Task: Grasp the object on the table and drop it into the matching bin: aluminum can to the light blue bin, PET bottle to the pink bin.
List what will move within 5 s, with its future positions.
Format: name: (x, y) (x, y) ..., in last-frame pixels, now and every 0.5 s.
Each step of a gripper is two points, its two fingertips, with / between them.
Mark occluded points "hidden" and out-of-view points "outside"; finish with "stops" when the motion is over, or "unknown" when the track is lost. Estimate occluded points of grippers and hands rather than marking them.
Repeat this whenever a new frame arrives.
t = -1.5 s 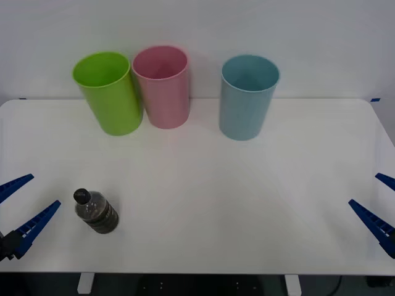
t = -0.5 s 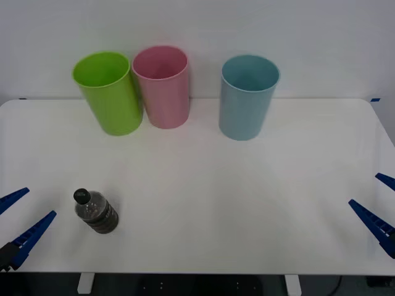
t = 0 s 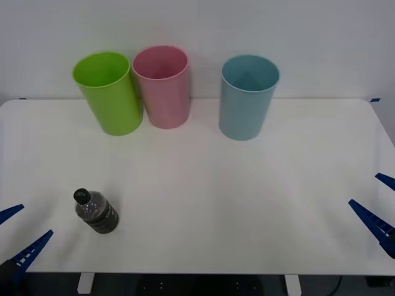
PET bottle with black cap: (97, 212) (97, 212) (97, 212) (97, 212) (97, 212) (97, 212) (95, 212) (90, 213) (78, 205) (57, 187) (53, 159)
robot's left gripper: (48, 230)/(21, 206) (61, 244)/(35, 219) (73, 241)/(48, 216) (90, 233)/(65, 210) (106, 225)/(80, 203) (118, 218)/(92, 197) (114, 214)/(96, 199) (103, 209)/(98, 205) (93, 202)/(87, 199) (71, 182)/(65, 179) (67, 155)/(61, 153)

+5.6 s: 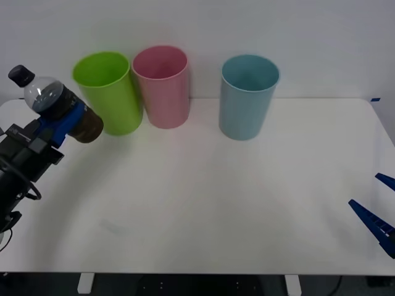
PET bottle with black cap: (59, 106) (72, 68) (86, 33) (108, 19) (133, 12) (152, 19) (159, 50) (164, 80) hidden hidden hidden
robot's left gripper: (74, 102)/(69, 101) (77, 58)/(73, 57) (95, 28)/(89, 28) (115, 14)/(109, 14) (140, 5)/(133, 5) (153, 1)/(146, 1) (162, 0)/(137, 2) (169, 2)/(132, 5) (152, 20)/(116, 22) (125, 49)/(91, 47) (86, 84)/(55, 75)

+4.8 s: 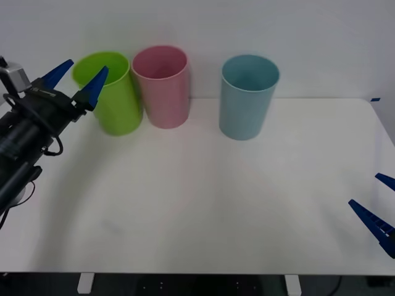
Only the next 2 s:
robot's left gripper: (102, 68)/(70, 62) (63, 107)/(33, 94) (33, 141)/(3, 122) (12, 171)/outside outside

